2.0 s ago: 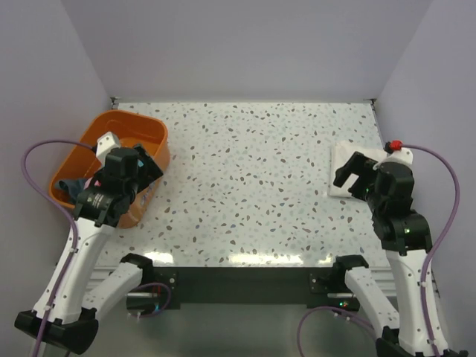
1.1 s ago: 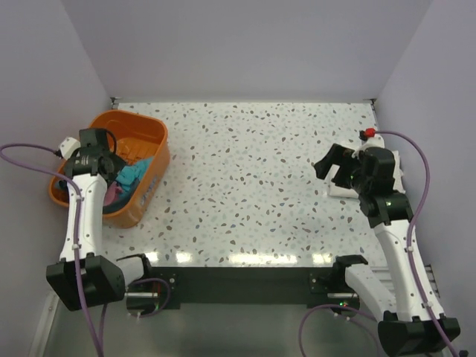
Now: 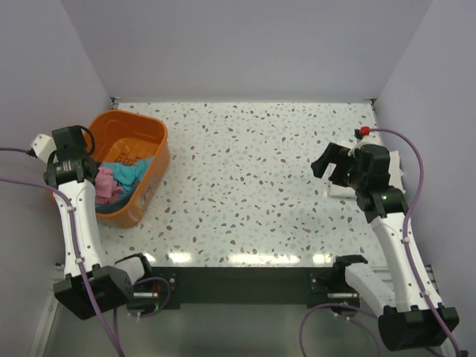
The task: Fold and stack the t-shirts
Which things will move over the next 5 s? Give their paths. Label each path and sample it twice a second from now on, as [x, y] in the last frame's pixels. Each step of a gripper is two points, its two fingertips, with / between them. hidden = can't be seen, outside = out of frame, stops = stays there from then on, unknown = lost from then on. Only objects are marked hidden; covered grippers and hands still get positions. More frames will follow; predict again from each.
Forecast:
pink t-shirt: [99, 185] [130, 129] [177, 105] [219, 131] [295, 154] [256, 178] stops
teal t-shirt: [128, 173] [124, 145] [137, 133] [145, 132] [148, 132] stops
robot's left gripper: [86, 176]/[86, 176] [121, 69]/[122, 69] [135, 6]/[135, 6] [260, 53]/[260, 53] [265, 78]/[266, 78] [199, 144]/[225, 142] [189, 155]/[215, 151] [174, 195]/[199, 190] [175, 198]/[198, 195] [187, 191]/[187, 191] [181, 200]/[181, 200]
robot's right gripper: [313, 164]/[337, 171] [311, 164]/[335, 170] [311, 164]/[335, 171] [312, 167]/[336, 174] [327, 174]/[352, 185] [327, 180]/[353, 191] [303, 182]/[327, 190] [295, 198]/[320, 204] [287, 228]/[312, 232] [288, 231]/[313, 236] [302, 233]/[302, 233]

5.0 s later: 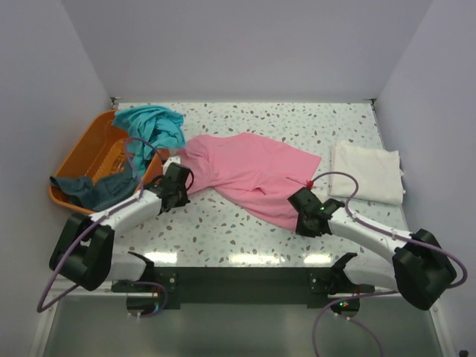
pink t-shirt: [257, 177] [242, 167] [255, 185] [256, 191] [263, 193] [262, 190] [259, 184] [254, 171] [251, 165] [252, 165] [260, 164]
robot's left gripper: [181, 200]/[181, 200] [173, 134]/[173, 133] [146, 90]/[146, 90] [200, 110]/[218, 109] [210, 146]/[237, 148] [203, 197]/[227, 199] [197, 169]/[220, 167] [203, 146]/[226, 147] [201, 212]/[226, 215] [212, 230]/[227, 232] [210, 196]/[210, 196]
robot's right gripper: [302, 233]/[302, 233] [333, 156]/[333, 156] [388, 144]/[388, 144] [338, 160]/[338, 160] [328, 170]/[328, 170] [321, 196]/[321, 196] [311, 207]/[311, 207] [304, 208]/[304, 208] [310, 206]/[310, 206] [312, 211]/[312, 211] [320, 197]/[320, 197]

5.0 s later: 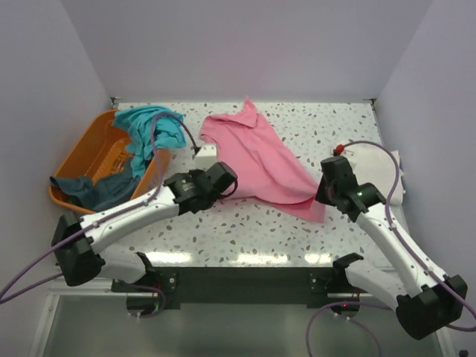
pink t-shirt: [260, 164] [264, 163] [261, 181] [267, 180] [264, 206] [263, 213] [263, 211] [263, 211] [263, 211] [261, 205] [241, 167]
robot's left gripper: [209, 187]/[209, 187] [123, 113]/[124, 113] [116, 96]/[116, 95] [100, 95]/[100, 95] [175, 135]/[176, 135] [186, 162]/[186, 162] [188, 162]/[188, 162] [189, 164]/[189, 164] [189, 164]/[189, 164] [182, 158]/[182, 158] [117, 92]/[118, 91]
robot's right gripper: [321, 194]/[321, 194] [374, 146]/[374, 146] [389, 144]/[389, 144] [401, 155]/[402, 155] [320, 163]/[320, 163] [295, 171]/[295, 171] [286, 159]/[306, 160] [299, 181]/[311, 181] [303, 187]/[306, 187] [317, 174]/[318, 174] [366, 141]/[367, 141]

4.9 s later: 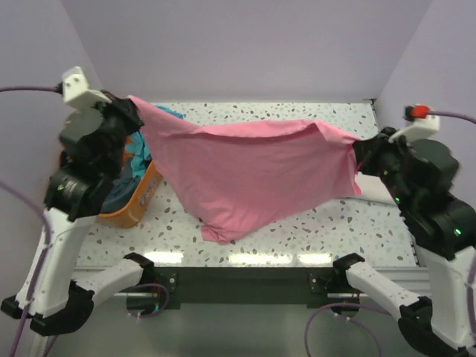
pink t-shirt: [244, 165] [220, 182] [235, 202] [248, 203] [251, 201] [251, 199] [249, 190] [249, 170] stops
robot's left gripper: [132, 99]/[132, 99] [8, 106]/[8, 106] [162, 76]/[162, 76] [193, 116]/[217, 114] [189, 144]/[214, 143] [186, 164]/[209, 162] [186, 150]/[208, 147] [190, 128]/[211, 126] [204, 120]/[226, 120] [193, 199]/[219, 198] [190, 253]/[211, 249]
robot's right gripper: [356, 141]/[356, 141] [399, 168]/[399, 168] [341, 145]/[342, 145] [308, 141]/[333, 146] [296, 151]/[320, 155] [293, 156]/[315, 163] [297, 140]/[318, 146] [297, 120]/[317, 128] [292, 117]/[314, 123] [307, 175]/[330, 186] [319, 196]/[341, 211]

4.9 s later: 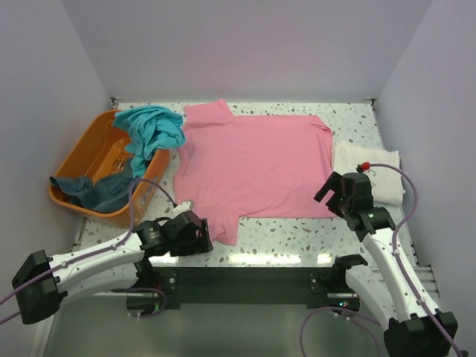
pink t-shirt: [249, 170] [249, 170] [249, 170] [249, 170] [248, 171] [246, 177] [247, 179] [250, 170] [249, 163] stops
robot's left gripper: [189, 250]/[212, 247] [202, 246]/[202, 246] [199, 237]/[199, 237] [192, 242]/[193, 242] [189, 245]/[189, 245] [183, 248]/[183, 248] [195, 231]/[195, 231] [197, 188]/[197, 188] [193, 158]/[194, 157] [190, 150]/[200, 147] [192, 145]/[216, 139]
robot's right gripper: [318, 194]/[340, 208] [319, 205]/[341, 220] [318, 207]/[338, 221] [322, 207]/[335, 219] [329, 214]/[329, 214] [325, 230]/[325, 231] [323, 230]/[323, 230] [321, 203]/[321, 203] [318, 180]/[318, 180] [319, 170]/[321, 171] [310, 159]/[336, 163]

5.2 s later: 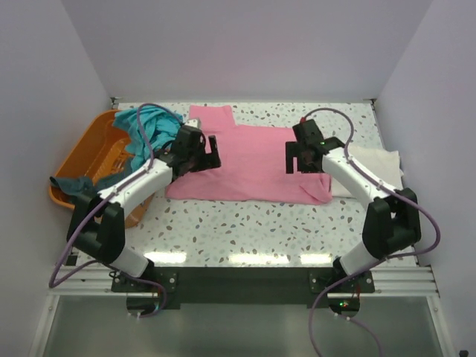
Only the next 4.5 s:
robot's left gripper: [195, 165]/[219, 161] [186, 191]/[210, 186] [182, 191]/[205, 185] [175, 192]/[198, 185] [173, 194]/[197, 187] stops
robot's right gripper: [295, 171]/[321, 170] [303, 187]/[327, 181] [302, 185]/[326, 179] [327, 177]/[351, 173] [302, 185]/[328, 184] [300, 197]/[312, 198] [317, 193]/[317, 193] [328, 187]/[328, 187] [315, 187]/[329, 186] [310, 200]/[321, 200]

